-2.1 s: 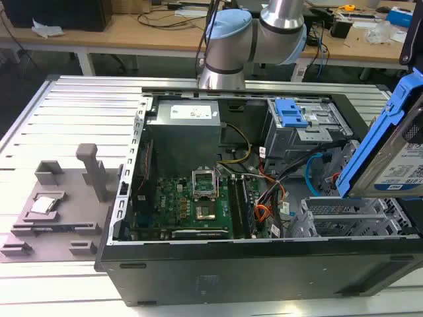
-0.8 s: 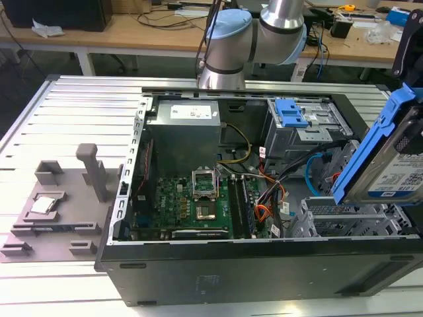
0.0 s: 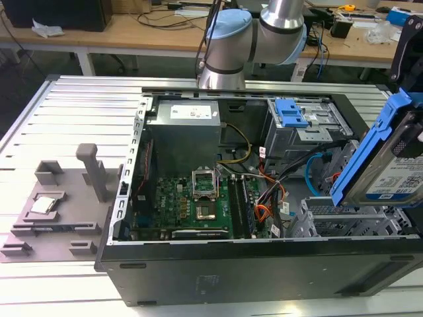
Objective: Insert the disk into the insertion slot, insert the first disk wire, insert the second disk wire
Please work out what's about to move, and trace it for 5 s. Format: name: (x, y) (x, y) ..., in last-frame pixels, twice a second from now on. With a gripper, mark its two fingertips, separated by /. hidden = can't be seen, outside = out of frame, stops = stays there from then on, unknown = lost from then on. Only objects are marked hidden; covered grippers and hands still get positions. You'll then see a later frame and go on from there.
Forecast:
hard disk in blue caddy: (408, 155) (407, 157) (406, 158) (401, 160) (395, 161) (389, 163) (383, 165) (376, 168) (371, 172) (368, 175) (366, 178)
gripper: (395, 127)/(409, 144) (394, 128)/(407, 145) (392, 130)/(406, 146) (391, 133)/(404, 149) (387, 133)/(400, 149) (379, 133)/(392, 149) (371, 139)/(382, 154) (365, 142)/(375, 157) (361, 146)/(371, 161) (358, 150)/(368, 165) (356, 152)/(366, 167)

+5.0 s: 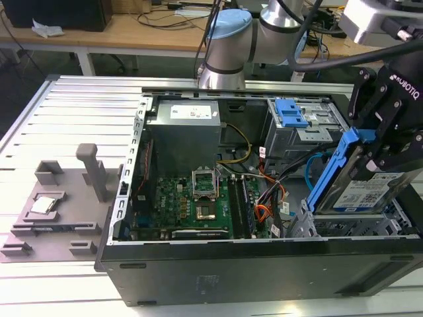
hard disk in blue caddy: (366, 178) (362, 182) (359, 186) (356, 190) (352, 195) (347, 203) (337, 218) (332, 225) stops
gripper: (356, 152)/(366, 167) (354, 156)/(363, 171) (351, 159)/(361, 174) (348, 164)/(357, 179) (347, 166)/(356, 181) (346, 164)/(357, 183) (346, 164)/(357, 183) (349, 171)/(353, 177) (351, 174)/(351, 174) (351, 174)/(351, 174) (357, 174)/(357, 174)

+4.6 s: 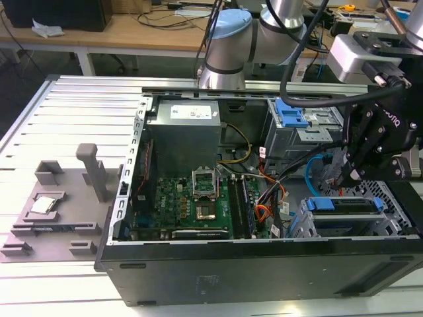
gripper: (352, 174)/(352, 174) (357, 174)/(358, 174) (358, 177)/(358, 177) (355, 182)/(355, 182) (352, 187)/(352, 187) (349, 192)/(350, 192) (350, 193)/(350, 193) (350, 193)/(350, 193) (350, 193)/(350, 193) (347, 188)/(353, 198) (347, 186)/(355, 200)

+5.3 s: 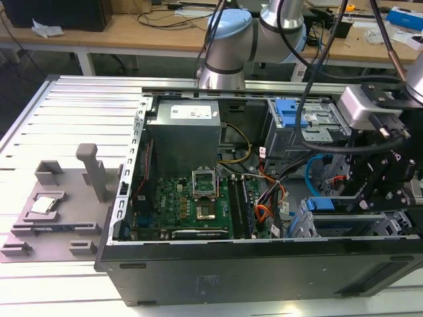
gripper: (353, 186)/(360, 200) (360, 185)/(368, 199) (360, 185)/(368, 199) (362, 183)/(371, 197) (365, 177)/(374, 191) (363, 166)/(372, 179) (360, 158)/(368, 171) (354, 163)/(362, 175) (352, 167)/(359, 179) (353, 169)/(358, 177) (354, 171)/(357, 176)

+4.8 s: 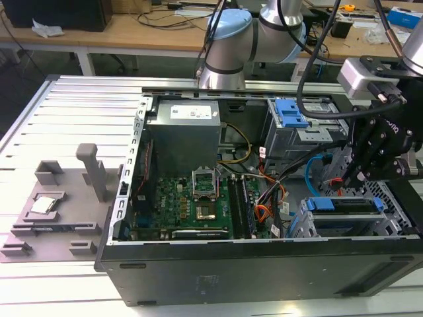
red and orange disk power wire with black connector: (342, 182) (342, 182) (344, 183) (347, 186) (349, 189) (348, 191) stops
gripper: (354, 171)/(357, 176) (354, 171)/(357, 176) (357, 171)/(360, 176) (359, 175)/(362, 180) (363, 180)/(366, 185) (362, 182)/(365, 187) (361, 183)/(364, 188) (362, 184)/(365, 188) (362, 186)/(365, 190) stops

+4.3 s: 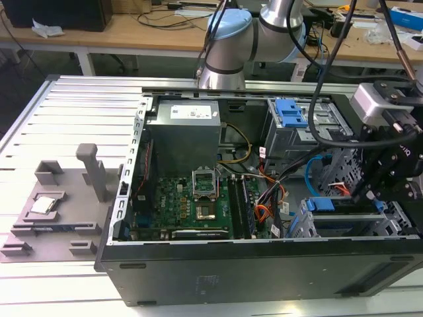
gripper: (362, 187)/(365, 192) (364, 188)/(367, 192) (363, 189)/(366, 194) (362, 189)/(365, 194) (363, 186)/(368, 194) (371, 176)/(376, 184) (379, 172)/(379, 173) (382, 168)/(382, 168) (386, 163)/(386, 164) (391, 158)/(391, 158) (391, 157)/(391, 158)

